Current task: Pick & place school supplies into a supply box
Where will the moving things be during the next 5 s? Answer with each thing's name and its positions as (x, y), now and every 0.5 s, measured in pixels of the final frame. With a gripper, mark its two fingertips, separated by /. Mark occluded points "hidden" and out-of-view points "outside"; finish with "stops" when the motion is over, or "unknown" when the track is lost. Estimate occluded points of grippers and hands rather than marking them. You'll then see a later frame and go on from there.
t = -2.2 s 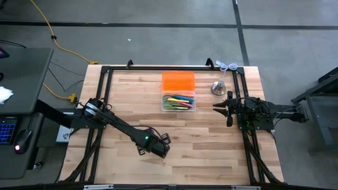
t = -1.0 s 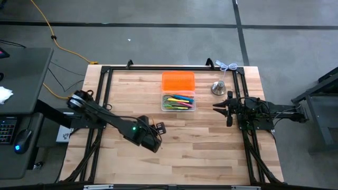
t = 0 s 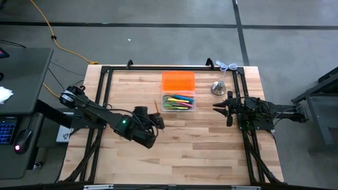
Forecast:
orange pencil: (159, 116) (166, 117) (173, 118) (181, 118) (189, 117) (190, 117) (190, 117) (182, 109) (174, 100) (170, 91) (169, 82)
robot's left gripper: (158, 113)/(159, 113) (166, 111)/(167, 112) (173, 114)/(174, 114) (180, 117)/(181, 117) (190, 114)/(191, 115) (191, 115)/(191, 115) (191, 115)/(191, 115) (184, 104)/(185, 105) (175, 98)/(176, 99) (168, 86)/(169, 87) (170, 80)/(170, 81)
robot's right gripper: (213, 109)/(213, 107) (213, 109)/(213, 107) (213, 109)/(213, 107) (213, 109)/(213, 107) (213, 109)/(213, 107) (213, 109)/(213, 107) (213, 109)/(213, 107) (213, 109)/(213, 107) (213, 109)/(213, 106) (213, 104)/(214, 102) (214, 102)/(214, 100)

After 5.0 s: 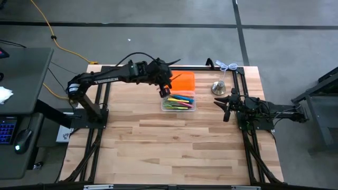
orange pencil: (169, 82) hidden hidden (181, 97) (179, 102) (177, 105) stops
robot's left gripper: (170, 80)/(170, 81) (176, 83)/(176, 83) (178, 92)/(178, 93) (181, 96)/(181, 97) (181, 100)/(181, 101) (178, 102)/(178, 103) (179, 102)/(179, 103) (179, 101)/(179, 104) (182, 92)/(182, 97) (178, 85)/(179, 90) (174, 79)/(175, 84)

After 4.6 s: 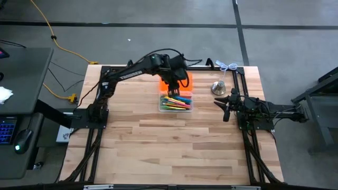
robot's left gripper: (177, 84)/(177, 88) (174, 79)/(175, 84) (172, 81)/(172, 86) (170, 93)/(171, 98) (162, 96)/(162, 101) (150, 97)/(150, 102) (141, 98)/(141, 102) (136, 101)/(136, 105) (137, 106)/(138, 110) (137, 107)/(137, 111) (134, 108)/(134, 113)

